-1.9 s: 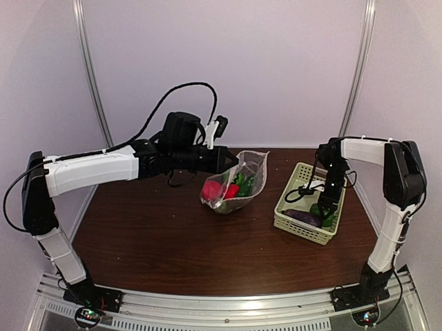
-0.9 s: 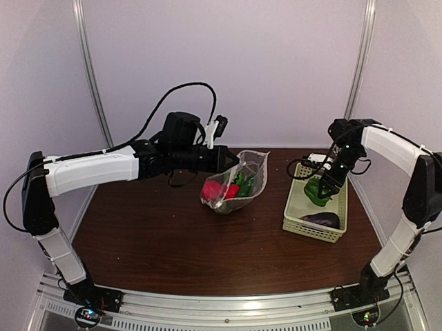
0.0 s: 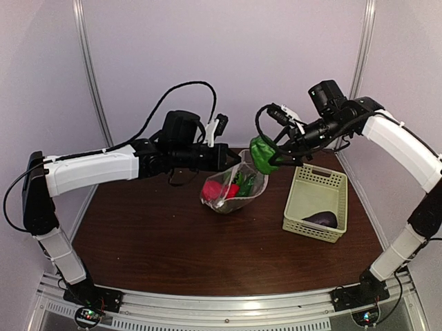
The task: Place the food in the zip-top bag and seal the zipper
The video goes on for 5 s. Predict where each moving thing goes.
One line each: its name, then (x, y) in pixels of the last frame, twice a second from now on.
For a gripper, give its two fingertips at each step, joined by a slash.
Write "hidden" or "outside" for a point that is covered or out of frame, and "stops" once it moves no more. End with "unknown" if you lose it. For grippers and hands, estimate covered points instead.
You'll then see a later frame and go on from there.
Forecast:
clear zip-top bag: (236, 185) (234, 185) (233, 191) (237, 186) (246, 196) (245, 195) (244, 194) stops
green bell pepper: (264, 154) (253, 162) (250, 165) (227, 196) (232, 200) stops
purple eggplant: (321, 220) (321, 220) (321, 220) (321, 220) (321, 220) (321, 220) (321, 220) (319, 216) (320, 201) (314, 166) (281, 146)
robot's left gripper: (240, 160)/(240, 160) (239, 153)/(239, 153) (240, 147)/(240, 147) (229, 143)/(229, 143) (253, 170)/(253, 170) (249, 166)/(249, 166) (248, 164)/(248, 164) (246, 163)/(246, 163) (246, 164)/(246, 164) (246, 163)/(246, 163) (247, 154)/(247, 154)
robot's right gripper: (269, 162)/(270, 149) (256, 170)/(260, 157) (249, 177)/(255, 163) (268, 145)/(272, 130) (310, 177)/(318, 160) (330, 217)/(330, 199) (330, 230)/(328, 214) (327, 229)/(327, 216) (328, 209)/(330, 196) (324, 181)/(325, 165) (291, 170)/(287, 151)

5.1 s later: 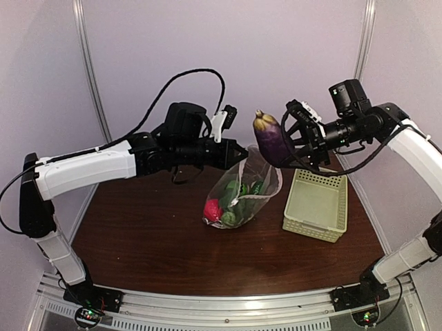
clear zip-top bag: (244, 191) (243, 194) (240, 194) (236, 187) (237, 189) (236, 190) (235, 190) (234, 191) (242, 201) (247, 209) (248, 211)
green bell pepper: (230, 199) (235, 204) (231, 202) (223, 197) (223, 197) (223, 196) (222, 196) (221, 196) (243, 209) (259, 216) (262, 216)
purple eggplant: (272, 140) (257, 148) (252, 167) (250, 190) (251, 194) (251, 195) (250, 197) (250, 197) (244, 197) stops
robot's left gripper: (247, 155)/(247, 155) (244, 149)/(244, 149) (240, 147)/(240, 147) (237, 147)/(237, 147) (239, 150)/(239, 150) (240, 152)/(240, 152) (239, 153)/(239, 153) (239, 155)/(239, 155) (255, 159)/(255, 159) (243, 166)/(243, 166) (242, 148)/(253, 150)
robot's right gripper: (282, 164)/(279, 144) (264, 172)/(264, 154) (259, 181)/(260, 157) (273, 190)/(267, 162) (270, 204)/(264, 187) (267, 211)/(262, 198) (265, 223)/(254, 202) (264, 219)/(258, 206) (252, 185)/(252, 184) (251, 194)/(251, 193) (251, 173)/(251, 173)

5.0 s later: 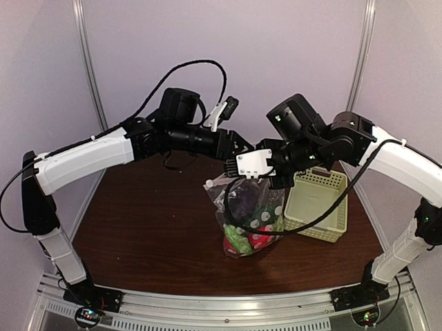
clear zip-top bag: (248, 211) (249, 206) (251, 201) (251, 199) (251, 199) (248, 200) (245, 198) (246, 200) stops
green bell pepper: (262, 216) (257, 214) (254, 210) (253, 210) (253, 210) (251, 211) (246, 212) (247, 215) stops
purple eggplant: (243, 200) (242, 195) (243, 192) (243, 192) (243, 192) (240, 194) (235, 194) (235, 198) stops
robot's left gripper: (243, 149)/(253, 151) (187, 164)/(200, 173) (203, 169)/(214, 178) (212, 163)/(220, 169) (226, 169)/(229, 173) (225, 168)/(225, 168) (216, 168)/(216, 168) (225, 175)/(225, 175) stops
robot's right gripper: (251, 173)/(251, 173) (255, 165)/(254, 165) (253, 162)/(253, 162) (252, 163)/(252, 163) (252, 164)/(252, 164) (256, 161)/(256, 161) (263, 160)/(265, 140) (236, 164)/(236, 148) (224, 167)/(222, 150) (218, 173)/(217, 160) (216, 171)/(215, 165)

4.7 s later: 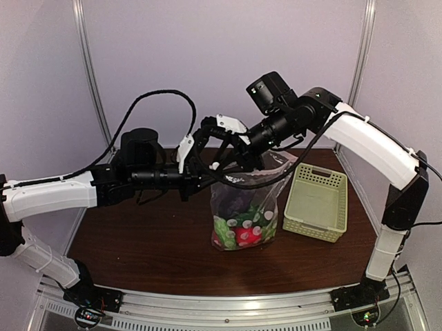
clear zip-top bag: (248, 200) (248, 199) (245, 202) (239, 203) (239, 202) (240, 201) (240, 201) (239, 200) (240, 194) (240, 150) (236, 203)
green bell pepper: (249, 217) (248, 217) (246, 219) (242, 218) (242, 217) (242, 217) (242, 217) (242, 217) (241, 211) (237, 164) (239, 192)
purple eggplant: (235, 200) (235, 199) (231, 202) (229, 201) (231, 199) (232, 199) (232, 199) (231, 199) (231, 192) (233, 146) (219, 204)
robot's left gripper: (223, 177)/(223, 177) (222, 176)/(222, 176) (216, 176)/(216, 176) (211, 176)/(211, 176) (209, 174)/(209, 174) (208, 173)/(208, 173) (207, 175)/(207, 175) (205, 175)/(205, 175) (208, 165)/(208, 165) (231, 110)/(231, 110) (200, 168)/(212, 182)
robot's right gripper: (216, 173)/(215, 162) (217, 170)/(216, 168) (220, 169)/(220, 167) (234, 164)/(234, 162) (252, 158)/(252, 157) (266, 158)/(266, 156) (276, 159)/(276, 158) (282, 158)/(282, 157) (287, 156)/(289, 142) (308, 120)/(325, 109) (326, 126)/(348, 119)

